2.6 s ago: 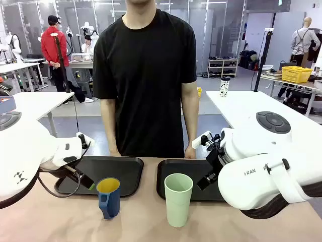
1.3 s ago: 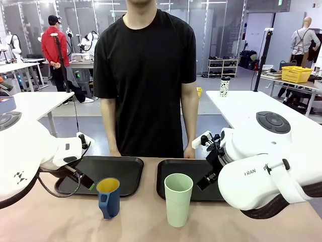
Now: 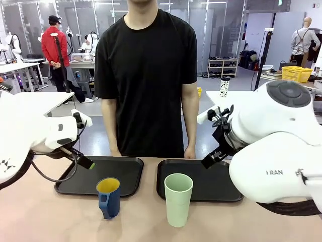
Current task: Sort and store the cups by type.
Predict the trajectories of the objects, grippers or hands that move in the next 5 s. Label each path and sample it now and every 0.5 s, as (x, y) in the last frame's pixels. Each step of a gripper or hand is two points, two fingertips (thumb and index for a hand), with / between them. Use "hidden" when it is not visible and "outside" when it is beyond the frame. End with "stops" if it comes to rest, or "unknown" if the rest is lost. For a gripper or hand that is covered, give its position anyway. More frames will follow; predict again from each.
hand on the left: (122, 161)/(118, 168) (122, 161)/(118, 168) (122, 161)/(118, 168) (121, 161)/(117, 168) (120, 161)/(116, 168) (120, 161)/(116, 168) (119, 160)/(115, 167) (111, 159)/(107, 166) (112, 159)/(108, 166) (118, 160)/(114, 167) (120, 160)/(116, 167)
hand on the right: (184, 161)/(189, 168) (184, 161)/(188, 168) (183, 161)/(188, 168) (183, 161)/(187, 168) (182, 161)/(187, 168) (182, 160)/(187, 167) (168, 105)/(173, 112) (162, 131)/(173, 148) (161, 130)/(172, 148) (162, 134)/(171, 152) (162, 135)/(170, 154)
robot's left gripper: (91, 167)/(75, 155) (91, 158)/(74, 145) (91, 158)/(73, 145) (73, 163)/(56, 155) (67, 160)/(48, 158) stops
robot's right gripper: (227, 153)/(207, 165) (230, 144)/(207, 156) (231, 145)/(208, 157) (241, 150)/(219, 158) (248, 156)/(228, 160) (249, 158)/(228, 160) (248, 158)/(228, 160) (248, 158)/(228, 160) (248, 158)/(227, 161) (247, 157)/(236, 171) (239, 159)/(245, 179)

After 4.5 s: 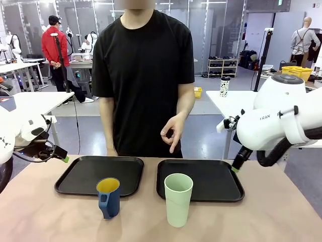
robot's right gripper: (247, 157)/(236, 171) (239, 159)/(245, 179) (238, 163)/(246, 183) (232, 170)/(240, 189) (213, 184)/(222, 205) (202, 184)/(208, 206) (199, 174)/(205, 196) (198, 175)/(204, 197) (198, 175)/(205, 197) (193, 182)/(201, 202) (184, 180)/(194, 200)

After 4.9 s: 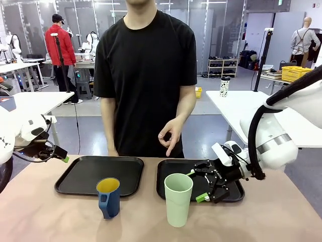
light green tall cup: (178, 200) (178, 200) (178, 200) (177, 200) (174, 200) (175, 201) (174, 203) (174, 204) (174, 204) (175, 201) (177, 190)
hand on the right: (159, 137)/(168, 156) (160, 137)/(168, 156) (161, 137)/(168, 157) (161, 137)/(169, 157) (162, 137)/(170, 157) (162, 137)/(170, 157) (162, 137)/(170, 157) (162, 137)/(170, 157) (162, 138)/(169, 154) (166, 143)/(171, 151) (182, 159)/(187, 165)
robot's right gripper: (185, 179)/(195, 199) (182, 186)/(194, 205) (178, 186)/(191, 205) (174, 189)/(187, 208) (168, 189)/(182, 208) (167, 196)/(182, 215) (164, 198)/(180, 216) (162, 202)/(180, 220) (162, 204)/(177, 220) (162, 201)/(176, 217) (166, 186)/(178, 203)

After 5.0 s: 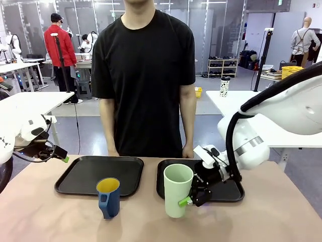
light green tall cup: (177, 190) (181, 170) (184, 165) (183, 165) (183, 165) (183, 165) (183, 165) (179, 166) (165, 160) (146, 152) (130, 149)
hand on the left: (119, 161)/(115, 168) (119, 160)/(115, 167) (119, 160)/(115, 167) (119, 160)/(115, 167) (120, 156)/(115, 163) (117, 147)/(110, 158) (112, 138)/(102, 154) (113, 135)/(103, 153) (119, 136)/(108, 153) stops
hand on the right: (182, 159)/(187, 165) (182, 160)/(187, 167) (182, 160)/(187, 167) (182, 160)/(187, 167) (182, 160)/(187, 167) (179, 158)/(183, 165) (174, 156)/(178, 163) (173, 155)/(177, 162) (178, 156)/(182, 164) stops
robot's right gripper: (166, 186)/(178, 203) (172, 167)/(178, 183) (176, 161)/(178, 176) (175, 162)/(178, 176) (175, 162)/(178, 176) (175, 162)/(178, 176) (175, 162)/(178, 176) (172, 162)/(174, 177) (158, 156)/(159, 169) (140, 149)/(139, 161) (126, 146)/(124, 158)

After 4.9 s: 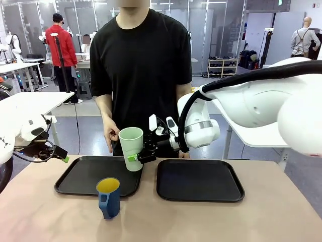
light green tall cup: (132, 149) (122, 152) (111, 154) (111, 157) stops
hand on the left: (120, 135)/(111, 152) (120, 135)/(111, 152) (121, 135)/(111, 152) (121, 134)/(111, 152) (121, 134)/(111, 152) (120, 142)/(112, 156) (119, 149)/(113, 160) (118, 156)/(114, 164) stops
robot's right gripper: (128, 146)/(127, 158) (115, 148)/(113, 160) (109, 152)/(107, 164) (109, 155)/(107, 166) (110, 157)/(108, 168) (111, 157)/(109, 169) (113, 156)/(111, 168) (120, 156)/(118, 167) (135, 158)/(132, 169) (140, 158)/(136, 170) (140, 158)/(136, 169)

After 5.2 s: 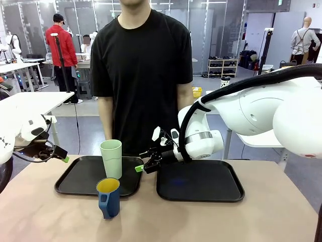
hand on the left: (117, 157)/(113, 164) (117, 157)/(113, 164) (118, 151)/(113, 158) (118, 125)/(110, 129) (119, 131)/(109, 145) (120, 137)/(108, 162) (120, 138)/(107, 163) (122, 139)/(108, 164) (124, 140)/(110, 164) (125, 141)/(110, 165) (126, 143)/(111, 167)
hand on the right: (180, 158)/(184, 164) (180, 158)/(184, 164) (180, 158)/(184, 164) (180, 158)/(185, 164) (178, 156)/(181, 161) (176, 154)/(178, 157) (172, 156)/(176, 159) (176, 157)/(180, 161) (180, 158)/(184, 163) stops
robot's left gripper: (67, 161)/(49, 159) (67, 161)/(49, 159) (67, 161)/(48, 159) (67, 161)/(48, 159) (67, 161)/(48, 159) (67, 161)/(48, 159) (67, 161)/(48, 159) (49, 165)/(34, 157) (36, 185)/(38, 165) (33, 194)/(44, 172) (34, 193)/(45, 171)
robot's right gripper: (140, 158)/(136, 169) (140, 158)/(136, 169) (159, 159)/(155, 172) (206, 172)/(203, 187) (245, 177)/(243, 193) stops

